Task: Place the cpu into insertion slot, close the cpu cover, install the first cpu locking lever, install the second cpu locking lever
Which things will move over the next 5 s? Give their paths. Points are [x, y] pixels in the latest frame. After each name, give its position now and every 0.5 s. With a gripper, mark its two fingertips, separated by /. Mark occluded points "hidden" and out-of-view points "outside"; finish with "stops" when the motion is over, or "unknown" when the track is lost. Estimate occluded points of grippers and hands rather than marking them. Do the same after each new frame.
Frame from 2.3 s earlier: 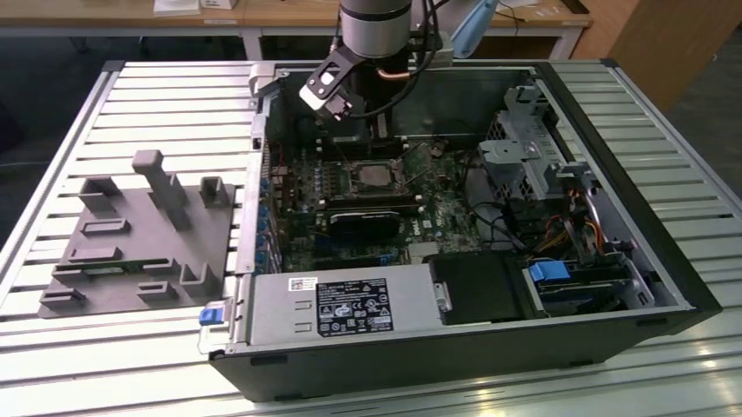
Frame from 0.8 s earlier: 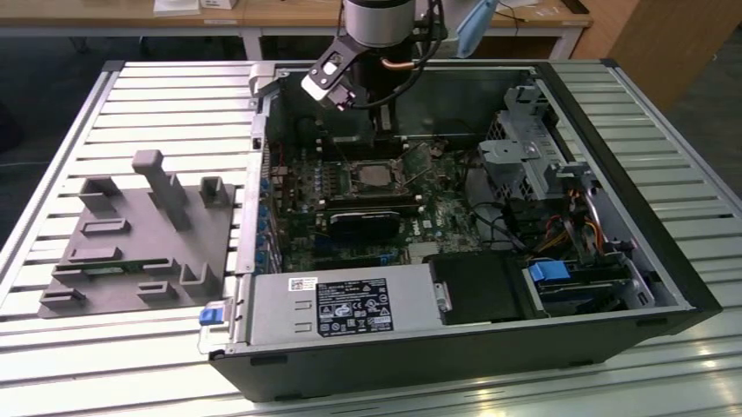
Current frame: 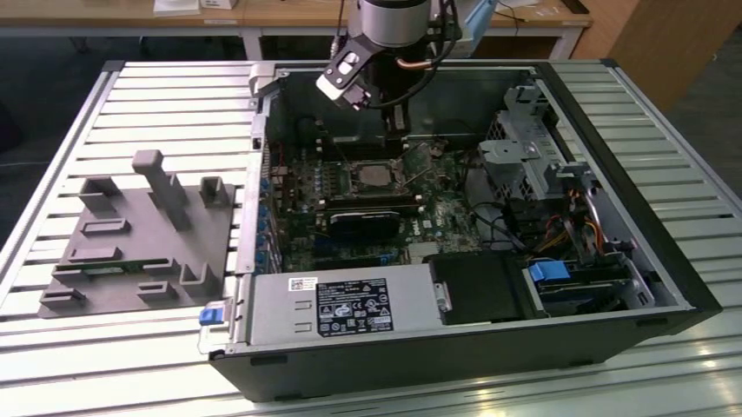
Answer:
gripper: [389, 153]/[389, 153] [396, 153]/[396, 153] [401, 153]/[401, 152] [408, 152]/[408, 152] [415, 152]/[415, 152] [423, 152]/[423, 151] [430, 151]/[430, 151] [437, 151]/[437, 151] [442, 151]/[442, 151] stops

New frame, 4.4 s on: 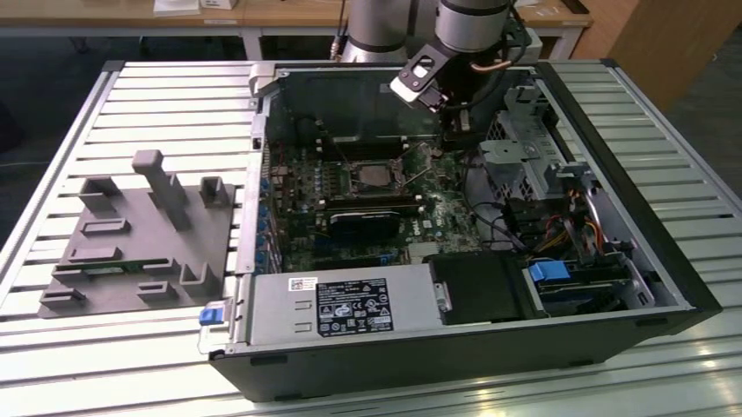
metal cpu locking lever: [416, 176] [416, 176] [416, 176] [416, 176] [416, 175] [414, 174] [414, 174] [412, 173] [410, 172] [407, 170] [403, 169]
gripper: [442, 153]/[442, 153] [441, 156]/[441, 156] [440, 159]/[440, 159] [440, 159]/[440, 159] [438, 159]/[438, 159] [431, 160]/[431, 160] [430, 160]/[430, 160] [428, 160]/[428, 160] [423, 160]/[423, 160] [418, 161]/[418, 160] [413, 161]/[413, 161]

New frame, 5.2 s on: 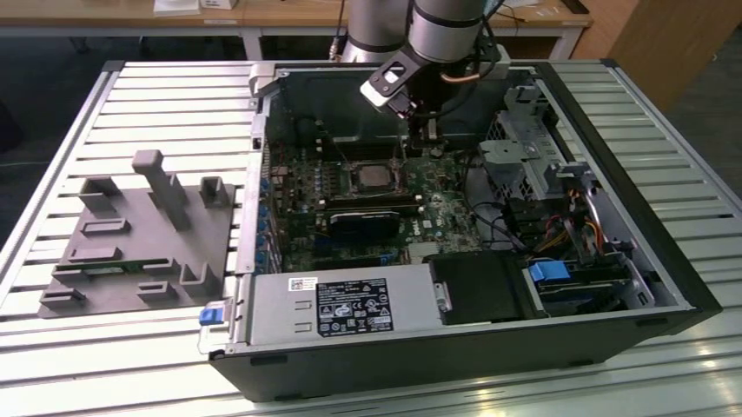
metal cpu locking lever: [401, 169] [398, 169] [396, 169] [394, 170] [392, 170] [390, 171] [387, 172] [384, 174] [382, 176] stops
gripper: [411, 161]/[411, 161] [407, 161]/[407, 161] [404, 161]/[404, 161] [402, 162]/[402, 161] [401, 162]/[401, 161] [395, 162]/[395, 162] [390, 164]/[390, 163] [386, 166]/[386, 165] [382, 168]/[382, 168] stops

